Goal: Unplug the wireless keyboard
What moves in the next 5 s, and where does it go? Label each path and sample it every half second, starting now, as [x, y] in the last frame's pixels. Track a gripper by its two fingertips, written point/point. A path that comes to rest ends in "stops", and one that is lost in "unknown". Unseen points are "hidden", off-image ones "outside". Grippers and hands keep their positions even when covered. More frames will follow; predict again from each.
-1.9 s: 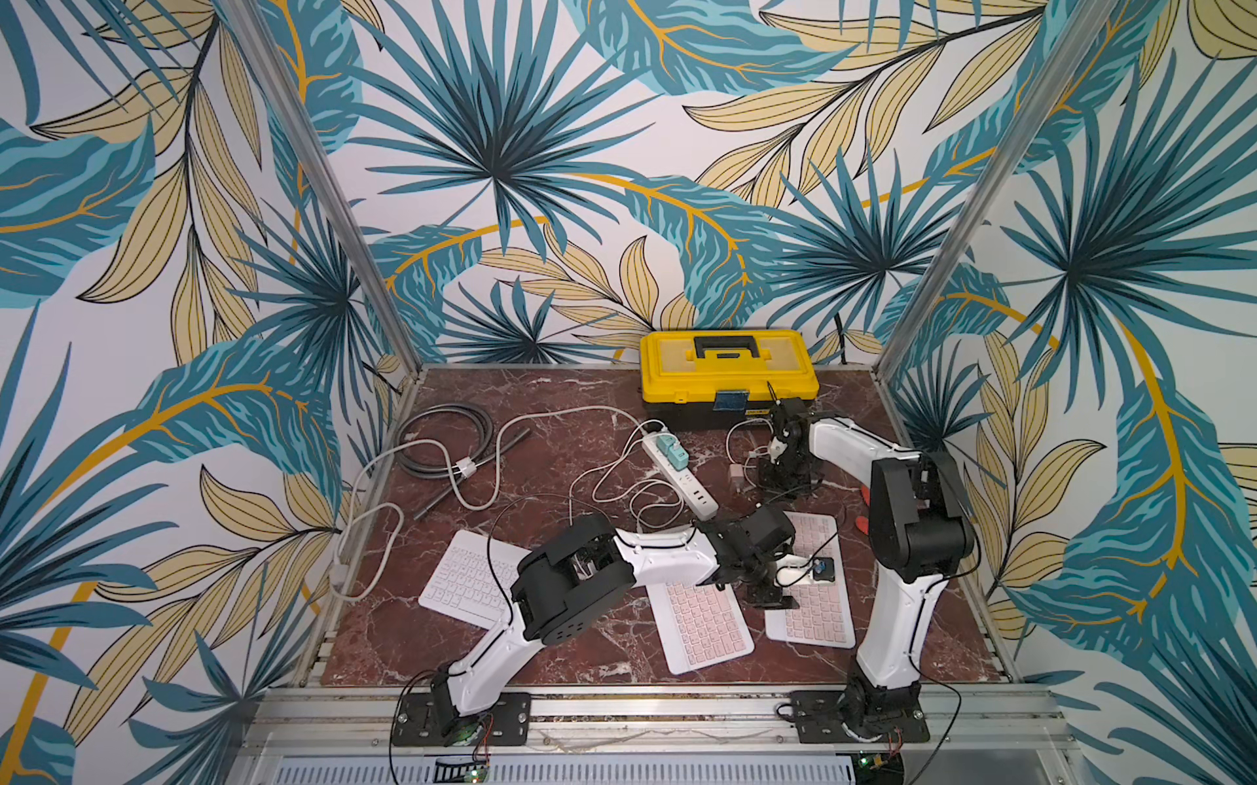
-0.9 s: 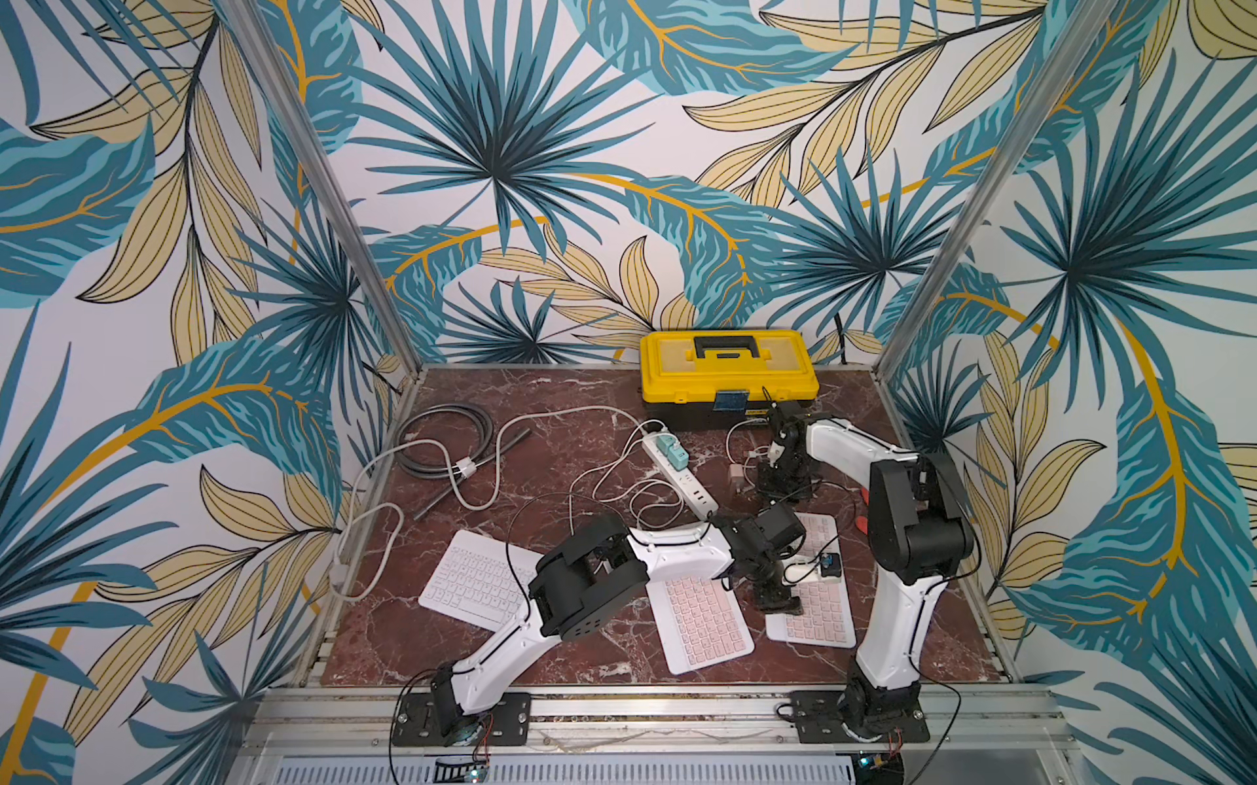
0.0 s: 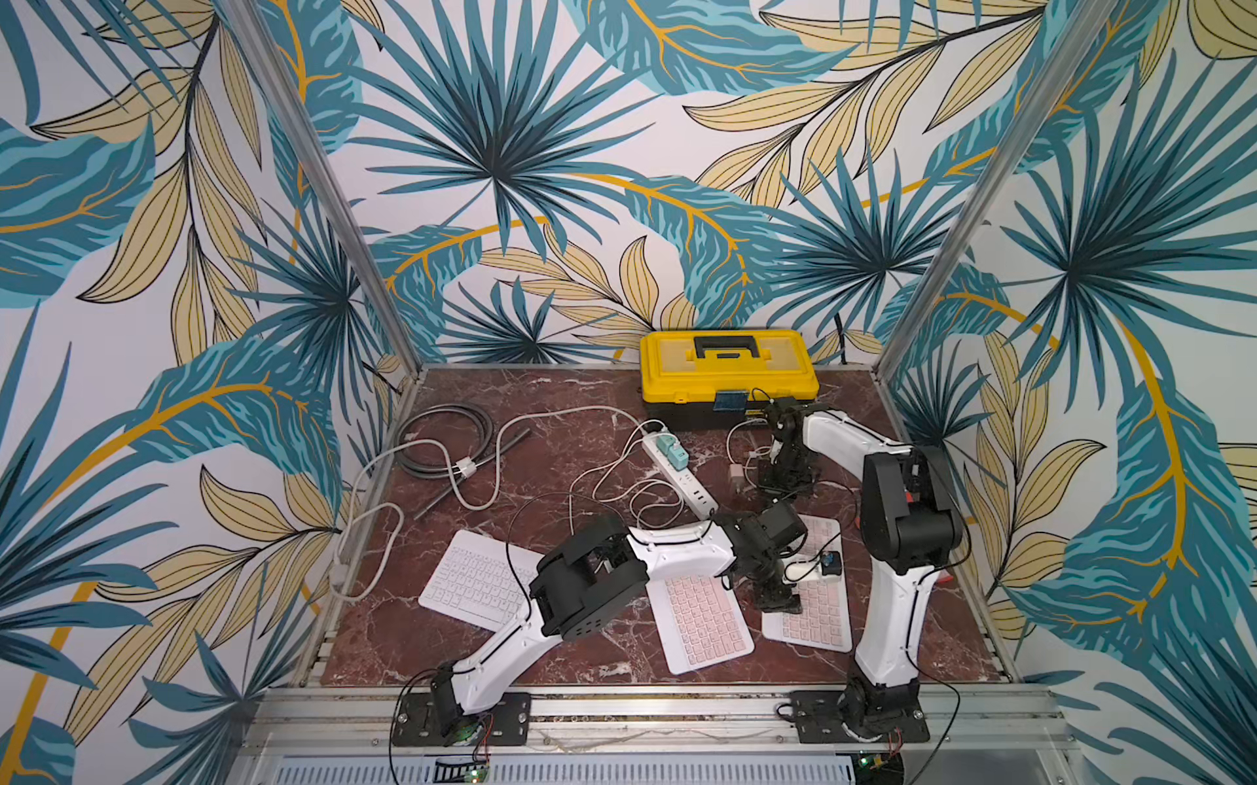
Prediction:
left gripper: [780, 614]/[799, 610] [782, 610]/[801, 606] [784, 608]/[805, 604] [784, 608]/[805, 604] [774, 592]/[794, 586] [736, 548]/[753, 537] [689, 508]/[702, 491] [658, 501]/[666, 481] [627, 494]/[630, 471] [624, 492]/[626, 469] [635, 490]/[637, 468]
right gripper: [772, 504]/[780, 506] [772, 500]/[780, 502] [774, 500]/[782, 502] [770, 489]/[778, 491] [773, 479]/[781, 482] [786, 463]/[795, 470] [778, 453]/[790, 463] [729, 458]/[742, 468] [680, 462]/[693, 472] [668, 464]/[682, 474] [664, 466]/[679, 478]

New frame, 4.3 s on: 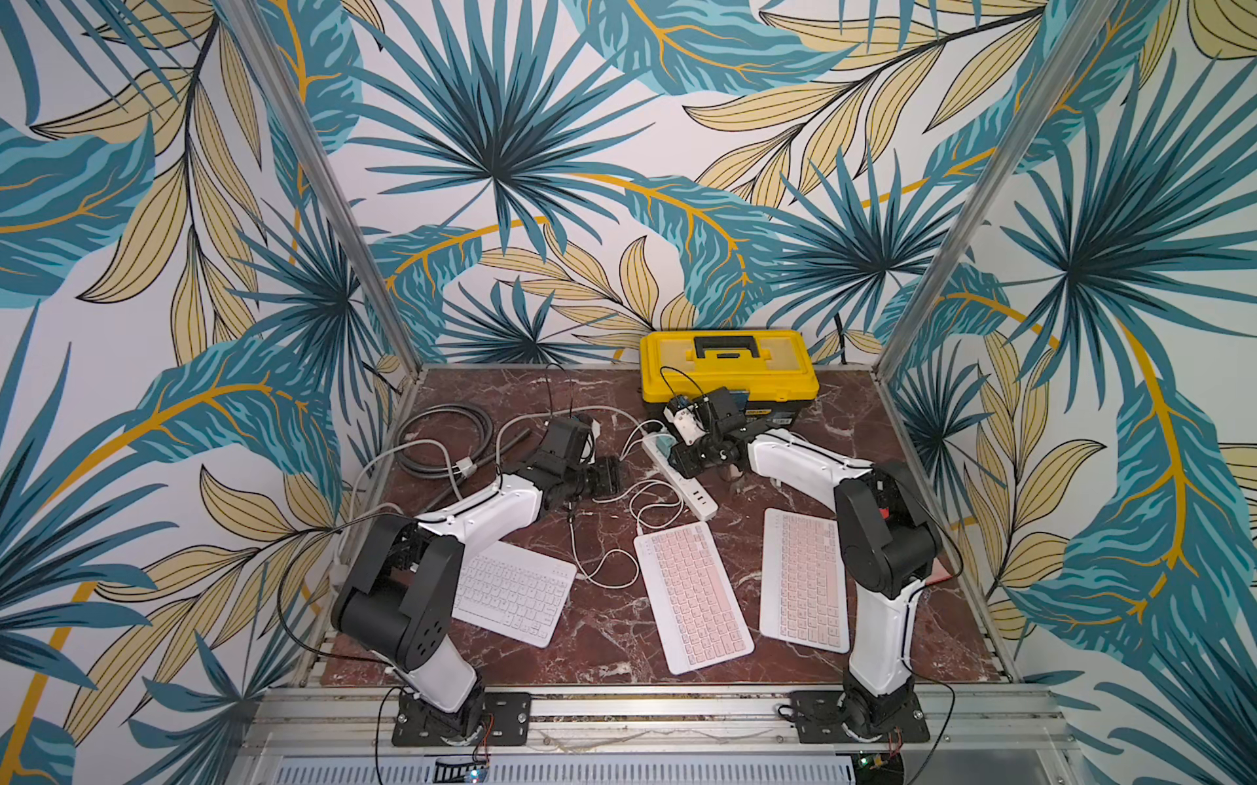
left gripper: [621, 493]/[623, 469] [632, 491]/[634, 468] [643, 489]/[645, 467] [643, 486]/[648, 467] [644, 483]/[652, 467] stops

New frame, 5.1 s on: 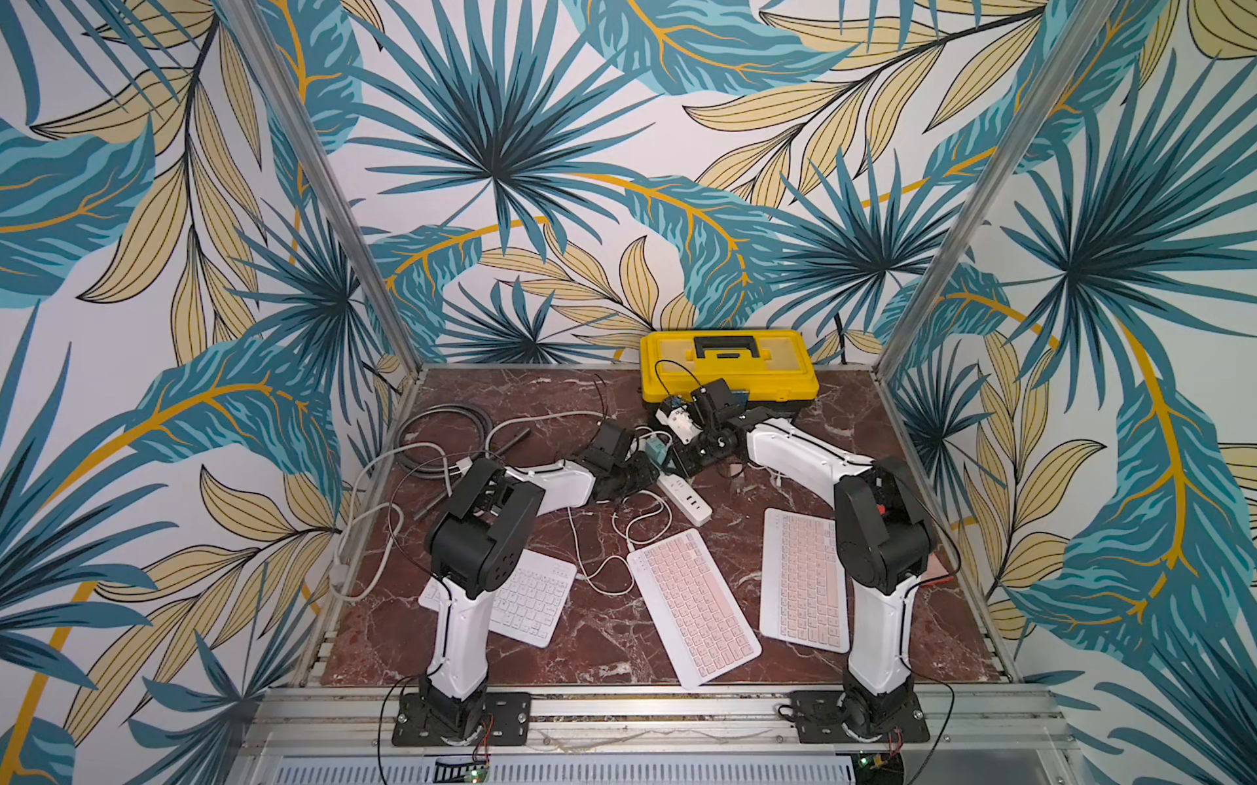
teal USB charger: [664, 459] [677, 465] [684, 476] [679, 493] [677, 494] [675, 496] [670, 505] [670, 511] [672, 513] [672, 513] [669, 493]
left gripper: [652, 485]/[660, 471] [660, 486]/[666, 470] [663, 495]/[669, 479] [656, 516]/[666, 503] [653, 517]/[665, 503] [651, 518]/[664, 504] [656, 512]/[669, 496] [659, 509]/[671, 492] stops
right gripper: [664, 457]/[674, 471] [679, 461]/[685, 476] [688, 470]/[692, 486] [683, 487]/[687, 503] [681, 489]/[685, 505] [679, 492]/[683, 507] [675, 500]/[679, 513] [675, 505]/[679, 517] [676, 507]/[680, 519] [676, 507]/[680, 519] [678, 493]/[683, 506]

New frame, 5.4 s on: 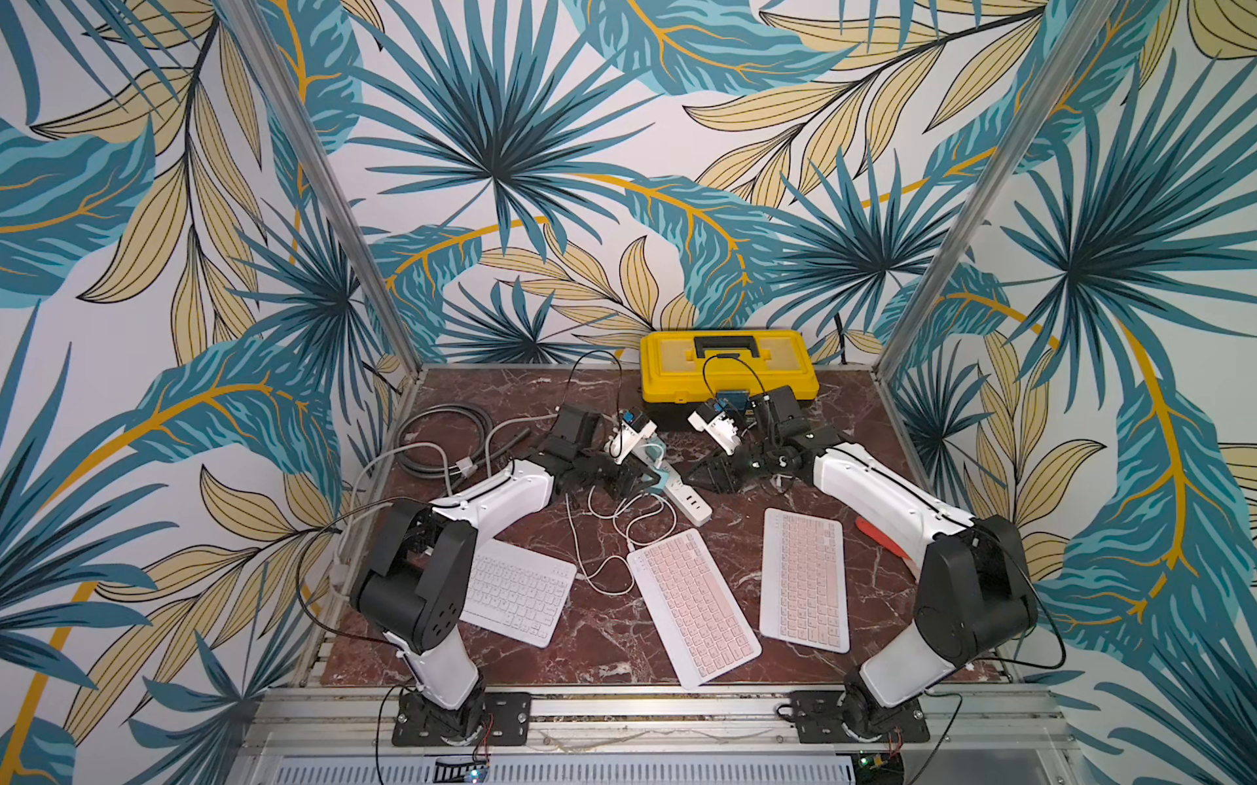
teal USB charger: [662, 477] [655, 475] [656, 475] [656, 477] [655, 480] [653, 485] [652, 485] [644, 488] [635, 492] [616, 499] [600, 504]
left gripper: [656, 485]/[664, 473] [651, 483]/[658, 469] [652, 483]/[660, 469] [652, 485]/[660, 471] [651, 488]/[659, 474] [649, 493]/[657, 479] [648, 493]/[656, 479] [641, 497]/[648, 483] [633, 502]/[639, 486] [614, 509]/[619, 492] [600, 514]/[603, 496]
right gripper: [680, 469]/[685, 483] [684, 454]/[686, 468] [670, 455]/[674, 469] [664, 459]/[668, 473] [664, 463]/[668, 475] [665, 470]/[669, 480] [666, 469]/[670, 481] [679, 464]/[683, 477] [692, 460]/[696, 473] [698, 470]/[704, 485] [685, 491]/[696, 508]

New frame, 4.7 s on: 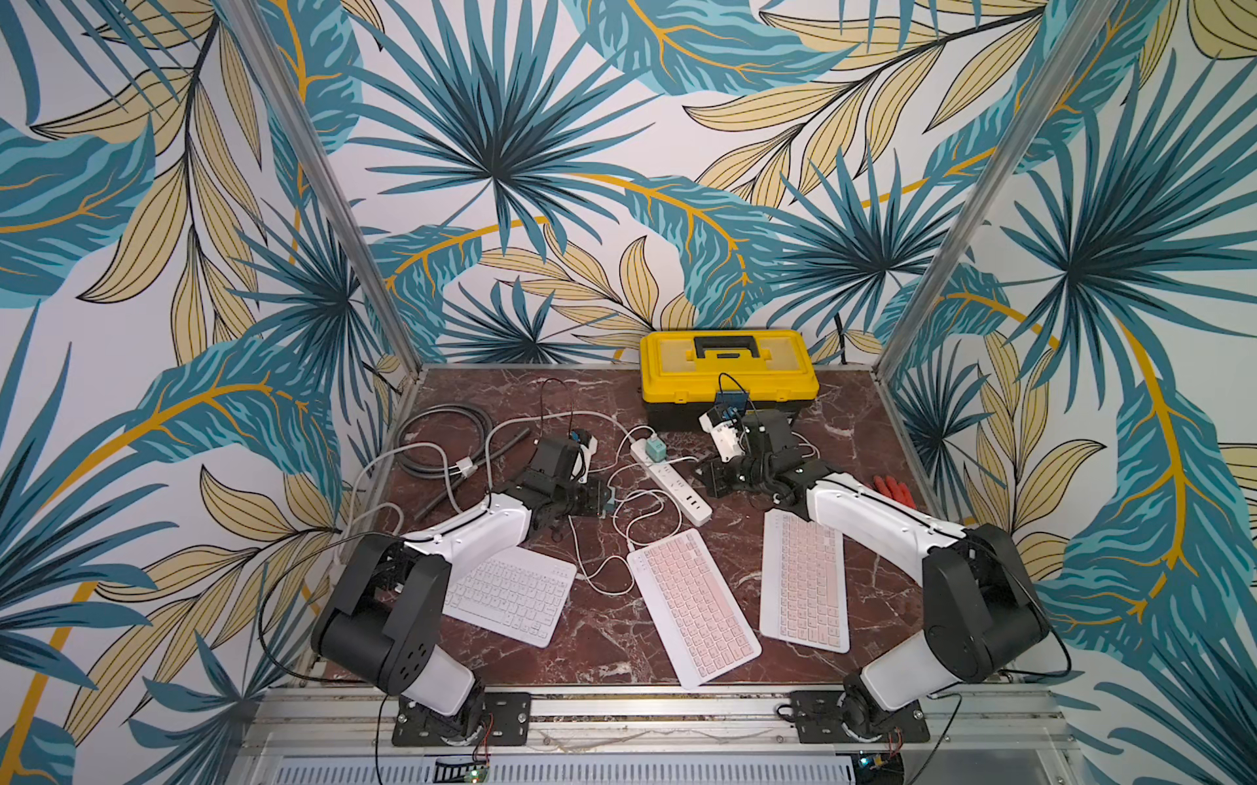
left gripper: [607, 512]/[611, 495] [597, 512]/[601, 495] [597, 506]/[601, 491] [594, 517]/[599, 500] [592, 528]/[597, 510] [591, 530]/[597, 512] [588, 532]/[602, 509] [591, 535]/[600, 510] [586, 542]/[594, 519] [581, 550]/[588, 528] [575, 557]/[581, 538]
right gripper: [697, 475]/[705, 491] [677, 500]/[689, 517] [660, 512]/[671, 529] [659, 508]/[670, 526] [658, 505]/[668, 523] [660, 504]/[669, 522] [667, 513]/[678, 531] [654, 529]/[666, 545] [640, 536]/[652, 551] [625, 541]/[638, 554] [611, 546]/[625, 557]

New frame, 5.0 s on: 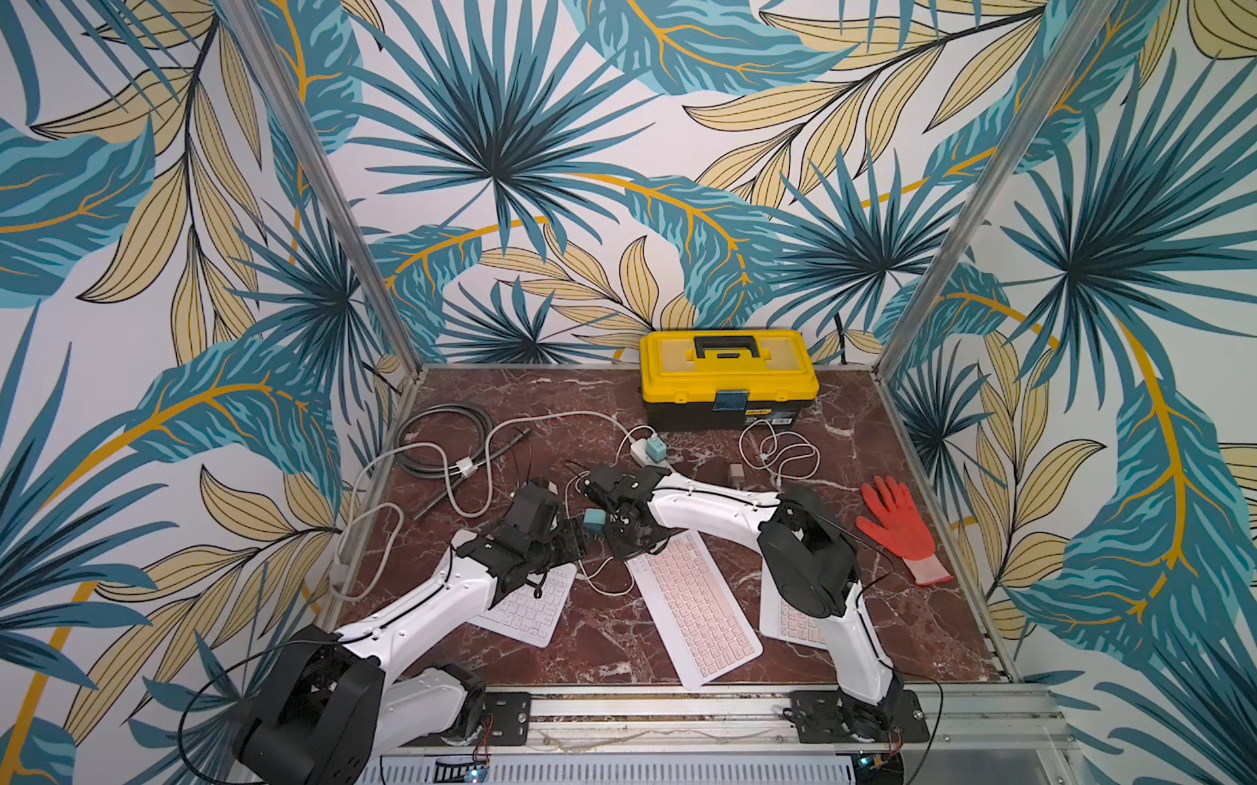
left gripper: [575, 557]/[581, 538] [584, 566]/[588, 545] [637, 600]/[655, 580] [668, 627]/[690, 609] [676, 637]/[699, 618] [677, 638]/[701, 617] [678, 640]/[703, 616] [678, 640]/[703, 615] [678, 640]/[703, 614] [676, 640]/[701, 616] [676, 599]/[699, 576]
right gripper: [611, 546]/[625, 557] [628, 523]/[641, 532] [636, 514]/[650, 522] [636, 514]/[650, 522] [634, 515]/[647, 522] [630, 517]/[643, 522] [626, 518]/[638, 522] [623, 519]/[635, 523] [619, 516]/[631, 520] [622, 510]/[634, 514] [657, 481]/[669, 489]

